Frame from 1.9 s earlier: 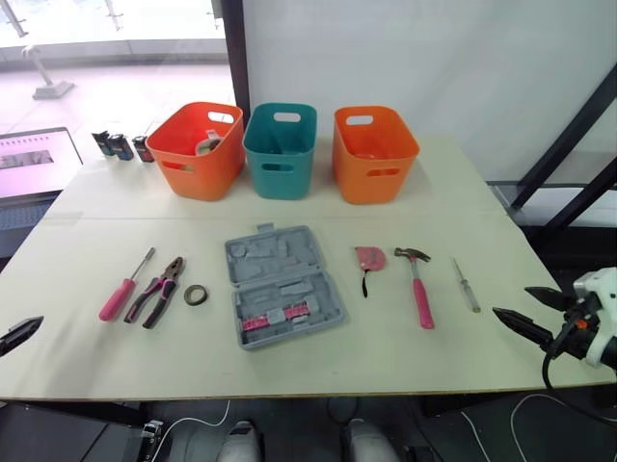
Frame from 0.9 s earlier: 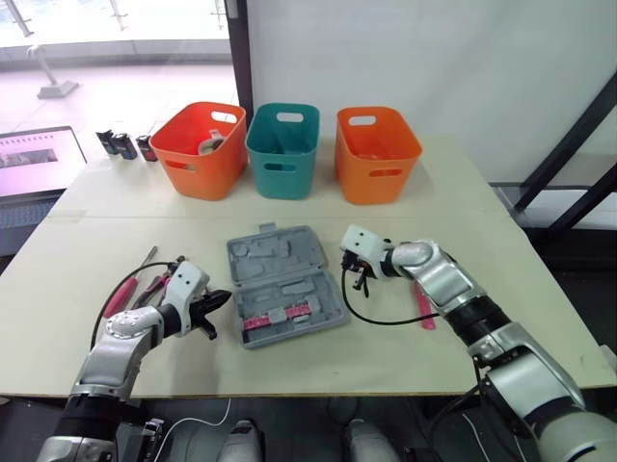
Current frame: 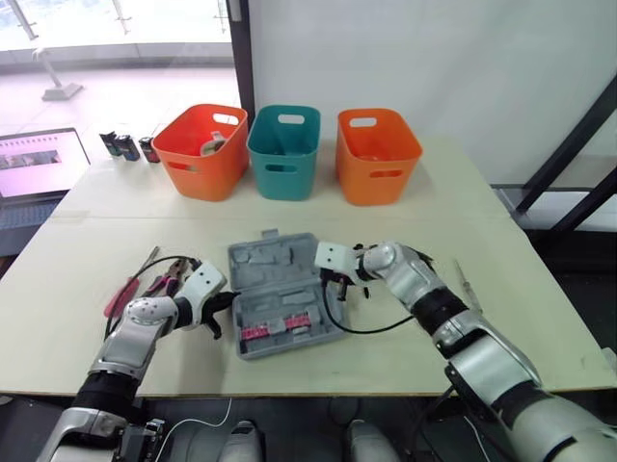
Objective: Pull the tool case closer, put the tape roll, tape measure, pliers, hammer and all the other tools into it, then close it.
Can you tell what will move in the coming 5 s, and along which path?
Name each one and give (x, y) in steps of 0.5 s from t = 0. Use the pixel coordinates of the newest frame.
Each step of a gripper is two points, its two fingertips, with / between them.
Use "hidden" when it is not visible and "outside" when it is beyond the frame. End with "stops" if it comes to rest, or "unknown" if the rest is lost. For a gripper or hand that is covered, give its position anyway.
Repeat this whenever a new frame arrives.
grey tool case: (284, 296) (297, 338) (295, 351) stops
left gripper: (240, 295)/(232, 293) (251, 326)/(242, 323) (248, 336)/(240, 334) (249, 338)/(241, 336) (250, 340)/(241, 338) (251, 343)/(242, 340) (217, 348)/(209, 344) (55, 330)/(38, 322) (45, 339)/(31, 341) (165, 302)/(147, 275) (198, 322)/(198, 289)
right gripper: (323, 280)/(327, 273) (344, 329)/(347, 321) (341, 338)/(344, 330) (342, 339)/(344, 332) (342, 341)/(345, 333) (342, 343)/(345, 335) (390, 335)/(396, 325) (482, 321)/(507, 293) (481, 333)/(508, 305) (367, 308)/(380, 266) (319, 303)/(330, 262)

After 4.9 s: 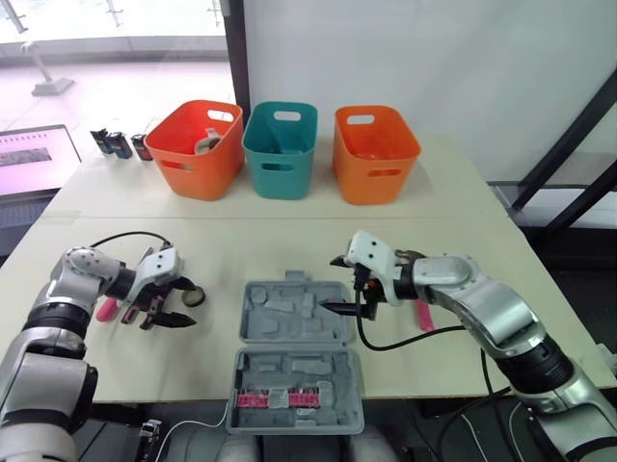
black tape roll: (197, 295) (197, 295) (220, 283) (243, 272) (252, 283) (258, 292) stops
left gripper: (197, 322)/(197, 288) (203, 322)/(202, 293) (226, 301)/(222, 283) (248, 280)/(243, 273) (256, 292)/(254, 284) (263, 302)/(263, 291) (259, 307)/(266, 287) (260, 299)/(265, 283) (263, 288)/(264, 279) (264, 279)/(261, 264) (264, 282)/(261, 266)

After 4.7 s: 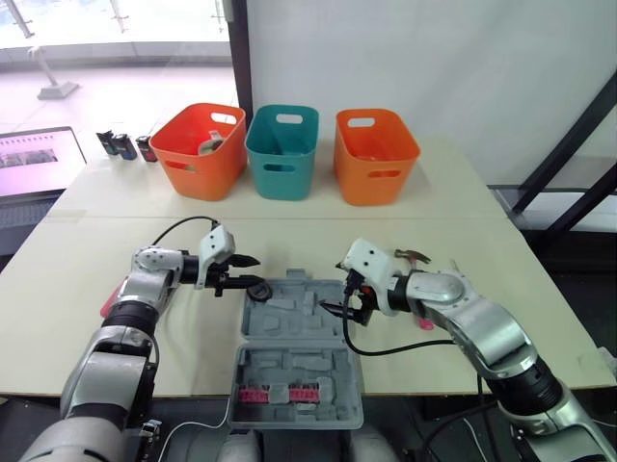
left gripper: (265, 280)/(261, 263) (263, 284)/(261, 269) (263, 293)/(261, 278) (262, 300)/(261, 285) (262, 300)/(261, 285) (262, 300)/(261, 285) (262, 297)/(259, 282) (229, 288)/(223, 274) (90, 317)/(79, 306) (28, 347)/(14, 351) (100, 348)/(86, 335)
right gripper: (319, 303)/(335, 266) (319, 303)/(335, 266) (320, 305)/(336, 268) (320, 307)/(336, 269) (319, 307)/(335, 269) (319, 308)/(334, 269) (319, 307)/(334, 268) (344, 302)/(362, 266) (444, 318)/(472, 287) (494, 328)/(525, 300) (445, 313)/(470, 294)

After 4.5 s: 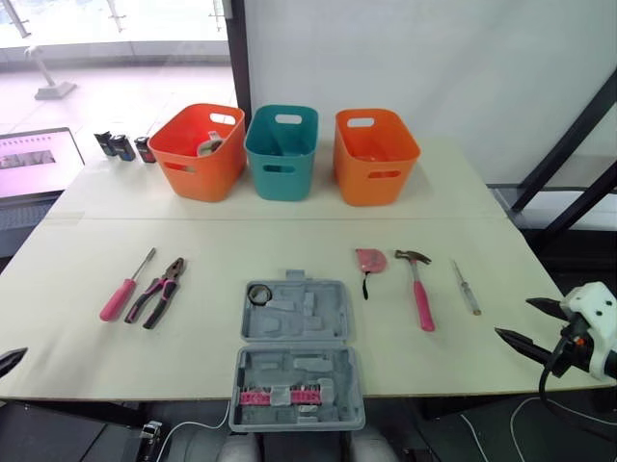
pink tape measure: (371, 260) (371, 260) (371, 260) (371, 265) (371, 290) (371, 316) (372, 347) (372, 355) stops
left gripper: (28, 347)/(14, 351) (100, 348)/(86, 335) (171, 349)/(157, 318) (230, 350)/(216, 305) (238, 351)/(226, 306) (244, 352)/(234, 306) (247, 351)/(239, 306) (249, 348)/(241, 303) (247, 355)/(240, 308) (243, 370)/(236, 318) (241, 377)/(233, 323)
right gripper: (494, 328)/(525, 300) (445, 313)/(470, 294) (397, 297)/(415, 289) (360, 289)/(370, 288) (364, 311)/(372, 310) (368, 336)/(374, 334) (371, 369)/(377, 366) (369, 382)/(397, 365) (405, 385)/(397, 339) (398, 382)/(375, 336) (387, 378)/(362, 339)

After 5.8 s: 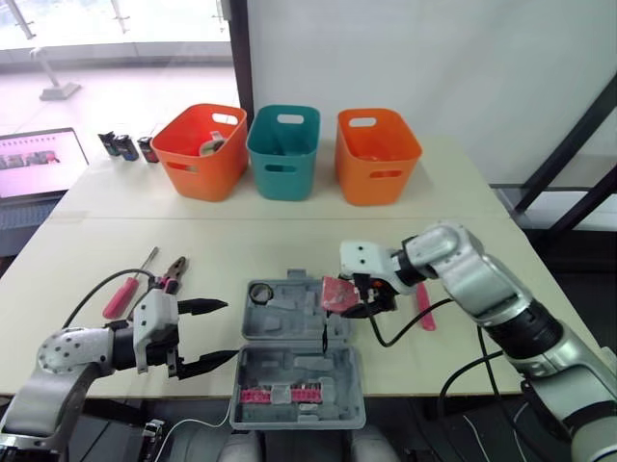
pink tape measure: (338, 295) (334, 295) (327, 297) stops
left gripper: (239, 350)/(228, 304) (242, 352)/(230, 307) (242, 354)/(231, 308) (242, 355)/(232, 309) (243, 354)/(232, 308) (243, 353)/(230, 308) (243, 351)/(230, 306) (242, 349)/(229, 305) (108, 346)/(77, 320) (40, 351)/(6, 332) (89, 330)/(52, 311)
right gripper: (340, 315)/(340, 279) (337, 309)/(336, 282) (331, 311)/(329, 283) (331, 308)/(328, 280) (330, 294)/(331, 277) (325, 288)/(331, 276) (327, 294)/(335, 282) (326, 300)/(332, 287) (440, 321)/(462, 300) (501, 346)/(530, 323) (452, 330)/(476, 301)

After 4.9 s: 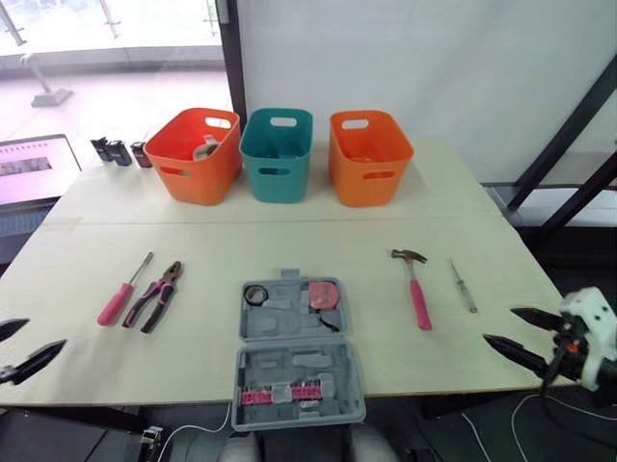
pink and black pliers: (158, 293) (158, 293) (160, 292) (162, 292) (179, 292) (205, 293) (231, 293) (246, 293) (257, 293) (269, 293) (283, 305)
left gripper: (67, 340)/(30, 320) (174, 293)/(142, 279) (174, 294)/(147, 281) (174, 296)/(151, 283) (190, 299)/(174, 284) (215, 303)/(209, 284) (240, 306)/(244, 284) (241, 307)/(246, 278) (237, 307)/(241, 272) (232, 307)/(235, 265) (197, 342)/(190, 298)
right gripper: (482, 335)/(510, 310) (333, 310)/(342, 266) (321, 311)/(331, 266) (309, 312)/(321, 266) (297, 313)/(307, 271) (285, 315)/(290, 279) (273, 316)/(274, 286) (277, 313)/(277, 288) (284, 309)/(284, 288) (291, 304)/(291, 289) (306, 310)/(306, 295)

